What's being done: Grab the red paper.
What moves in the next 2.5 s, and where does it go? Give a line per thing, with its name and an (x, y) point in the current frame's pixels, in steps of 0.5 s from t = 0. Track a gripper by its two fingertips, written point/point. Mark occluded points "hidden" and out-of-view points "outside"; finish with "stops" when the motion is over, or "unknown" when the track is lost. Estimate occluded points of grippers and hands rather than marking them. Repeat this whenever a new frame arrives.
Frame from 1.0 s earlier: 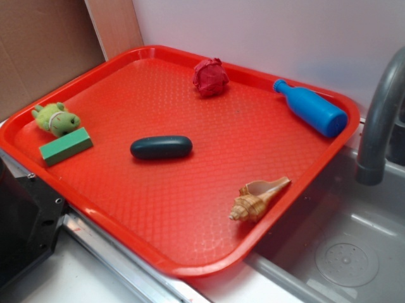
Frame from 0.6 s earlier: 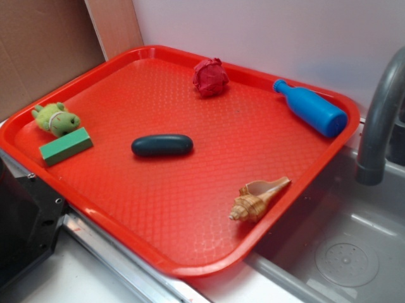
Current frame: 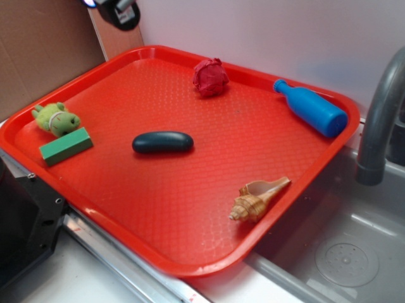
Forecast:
crumpled red paper: (210, 78) (210, 78) (210, 78) (189, 63) (167, 48) (146, 33)
black robot gripper: outside outside (154, 47)/(189, 37) (144, 43)/(178, 33) (135, 39)/(167, 29) (125, 35)/(157, 25)

